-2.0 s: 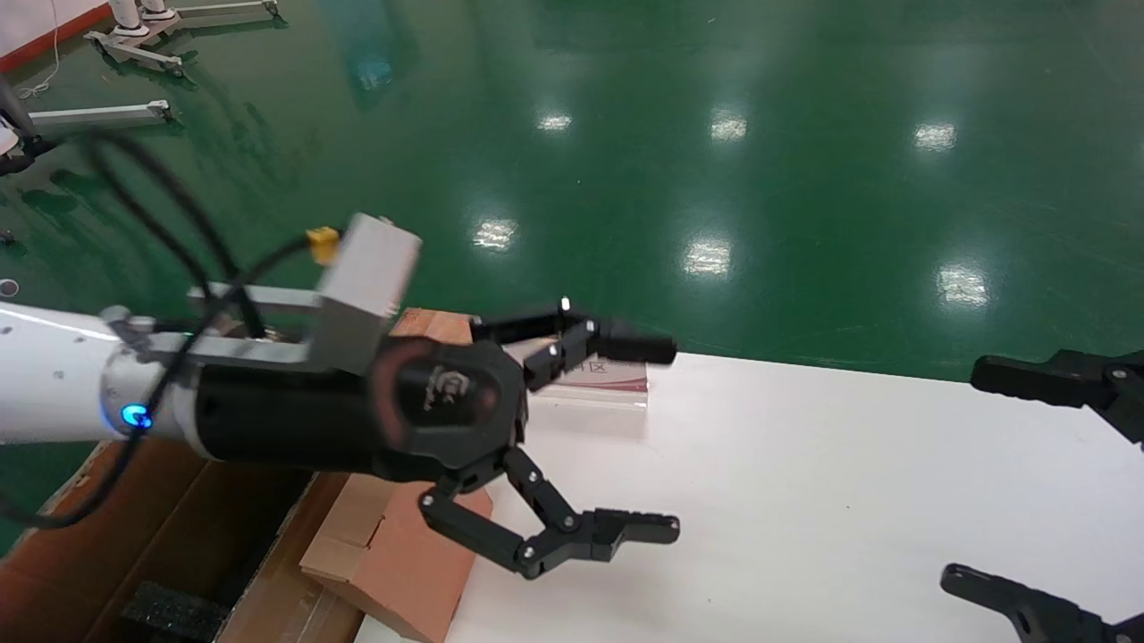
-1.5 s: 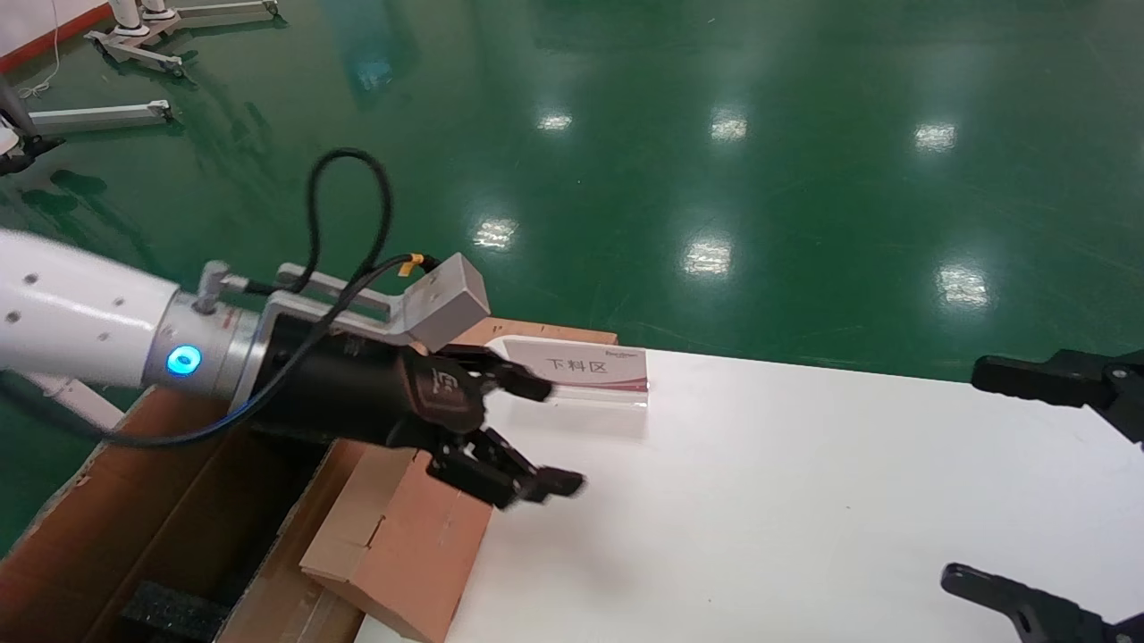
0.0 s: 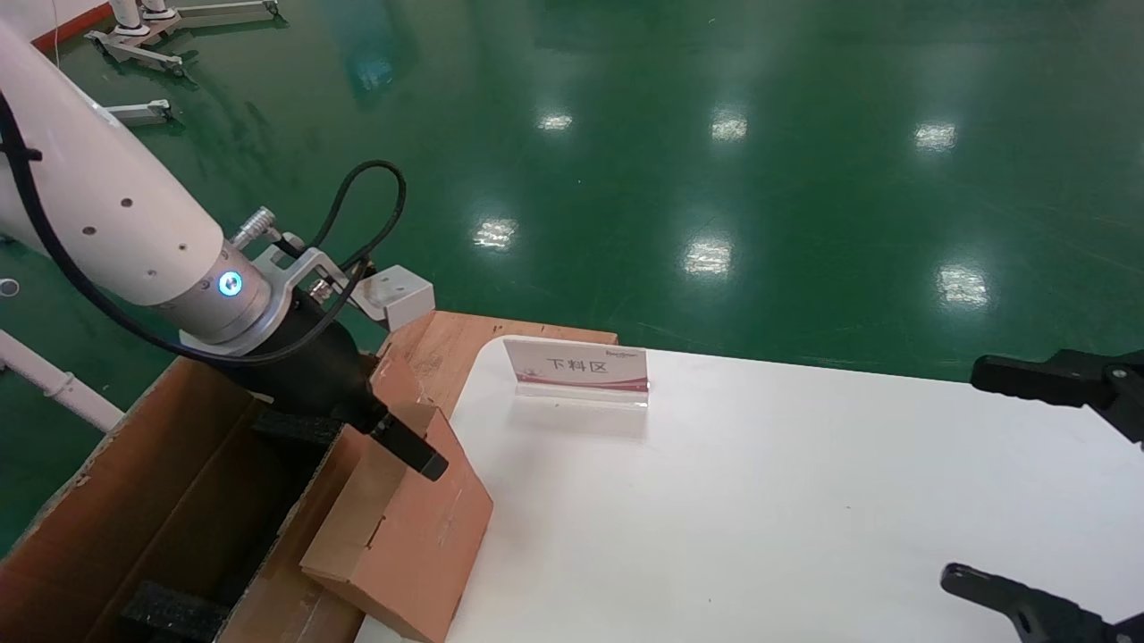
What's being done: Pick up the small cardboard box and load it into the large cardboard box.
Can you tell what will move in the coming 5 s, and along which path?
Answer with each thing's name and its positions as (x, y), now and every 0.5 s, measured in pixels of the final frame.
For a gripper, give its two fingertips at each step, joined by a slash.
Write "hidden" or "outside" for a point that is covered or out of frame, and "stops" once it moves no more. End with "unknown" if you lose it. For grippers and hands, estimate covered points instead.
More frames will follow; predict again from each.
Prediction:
small cardboard box: (400, 523) (400, 523) (400, 523) (401, 518) (402, 491) (392, 373) (319, 205) (204, 239) (138, 375) (104, 460) (118, 468)
robot's left gripper: (454, 453)/(408, 406) (442, 487)/(397, 439) (441, 491)/(397, 442) (441, 488)/(401, 445) (438, 477)/(412, 450) (440, 345)/(430, 336) (343, 158)/(335, 151) (226, 243)/(218, 236) (139, 387)/(132, 381) (130, 414)/(123, 409) (149, 433)/(143, 429)
robot's right gripper: outside/(1136, 433) outside/(1137, 433) outside/(1136, 432) outside/(1121, 440) (1082, 586)/(1087, 467) (1068, 537)/(1070, 501) (1067, 524)/(1067, 513) (1067, 524)/(1067, 513) (1067, 524)/(1067, 513) (1067, 528)/(1068, 508) (1074, 563)/(1077, 481)

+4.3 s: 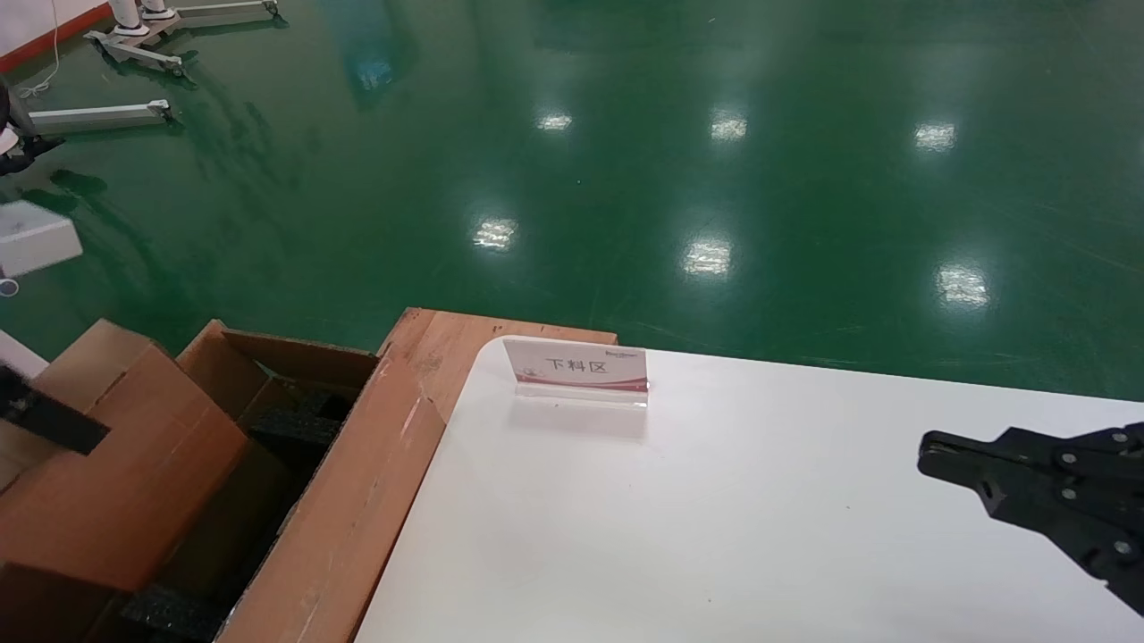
small cardboard box: (98, 457) (112, 465) (116, 474) (114, 483) (111, 493) (129, 491) (136, 502) (154, 468) (161, 461) (164, 466) (194, 494)
robot's left gripper: (127, 406)/(119, 401) (145, 421)/(138, 417) (142, 455)/(136, 451) (128, 466)/(121, 461) (133, 452)/(127, 448) (148, 447)/(142, 444) (158, 442)/(152, 438) (171, 398)/(165, 395) (174, 401)/(168, 397) (176, 402)/(164, 396) (183, 405)/(153, 388)
robot's right gripper: (1067, 524)/(1067, 512) (1069, 544)/(1071, 495) (1091, 603)/(1096, 458) outside/(1126, 437) outside/(1137, 432) stops

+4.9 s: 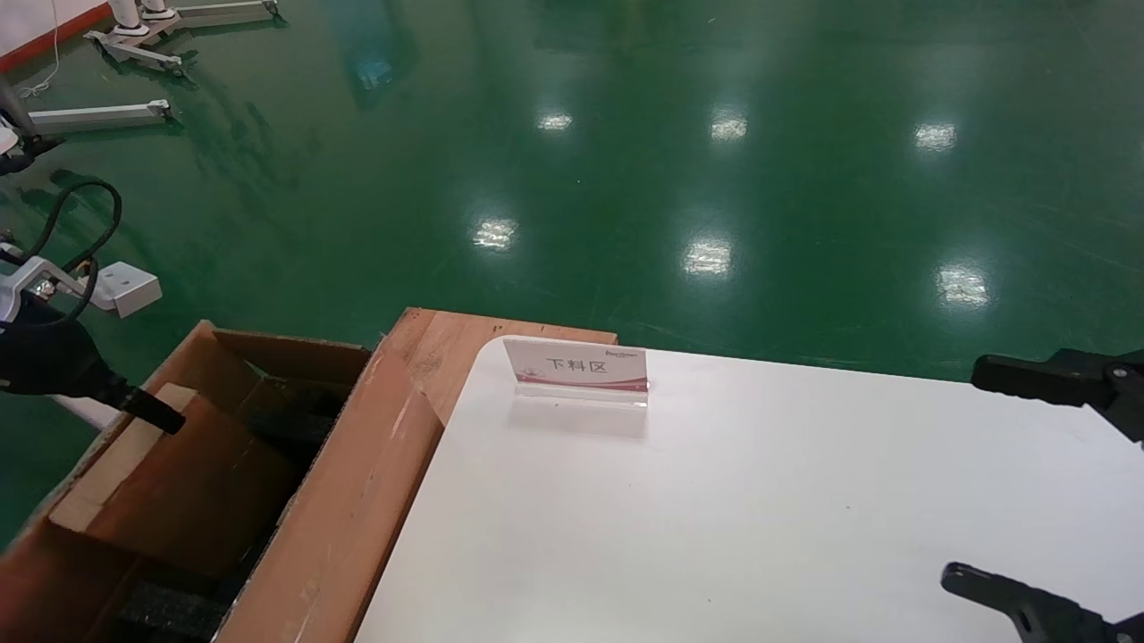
small cardboard box: (177, 486) (261, 525) stops
robot's left gripper: (181, 405)/(156, 390) (215, 382)/(175, 354) (343, 264)/(309, 215) (442, 244)/(413, 184) (564, 307)/(543, 236) (653, 371)/(636, 277) (685, 436)/(673, 304) (661, 485)/(655, 321) stops

